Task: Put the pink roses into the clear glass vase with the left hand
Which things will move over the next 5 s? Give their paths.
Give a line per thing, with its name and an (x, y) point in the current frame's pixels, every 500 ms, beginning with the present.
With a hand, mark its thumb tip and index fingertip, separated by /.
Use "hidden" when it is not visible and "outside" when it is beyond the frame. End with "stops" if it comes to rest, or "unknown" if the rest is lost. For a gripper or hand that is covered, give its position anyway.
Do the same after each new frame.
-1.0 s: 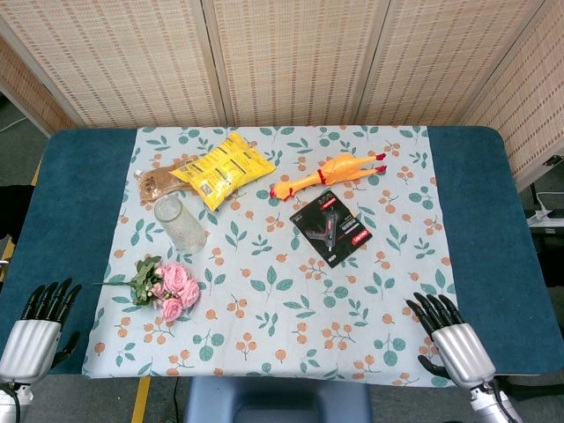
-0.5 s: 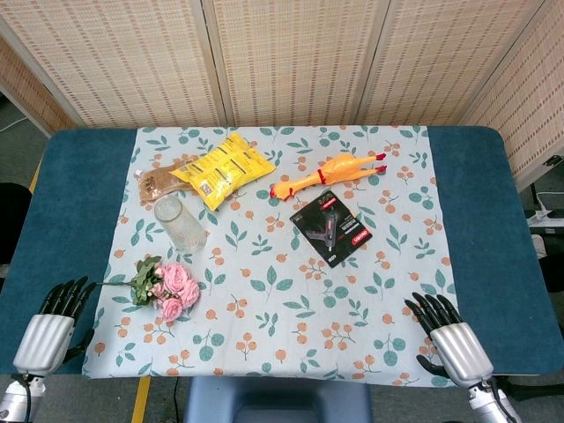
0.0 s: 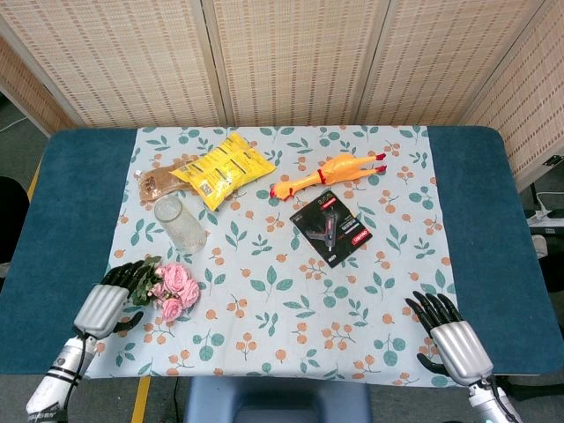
pink rose bouquet: (161, 287) (164, 291) (159, 290) (152, 297) (152, 294) (142, 257) (113, 197) (126, 155) (156, 161) (178, 180) (189, 188)
left robot hand: (141, 313)/(150, 266) (170, 309)/(182, 263) (163, 307)/(173, 260) (154, 311)/(162, 266) (154, 304)/(163, 269) (145, 273)/(145, 233) (121, 225)/(101, 167) (133, 190)/(109, 120) (157, 197)/(143, 129) (174, 214)/(168, 150) (188, 219)/(177, 151)
right robot hand: (419, 355)/(406, 299) (420, 353)/(407, 298) (421, 352)/(410, 296) (421, 352)/(411, 296) (422, 352)/(412, 296) (422, 352)/(411, 296) (421, 352)/(411, 296) (423, 349)/(414, 293) stops

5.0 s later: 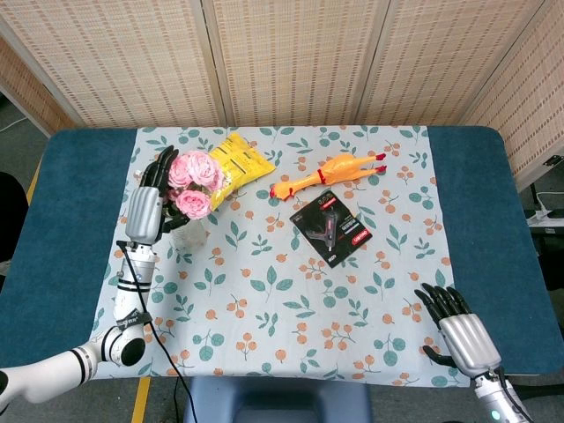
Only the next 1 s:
left robot hand: (188, 219)/(177, 151) (179, 224)/(167, 160) (172, 221)/(161, 164)

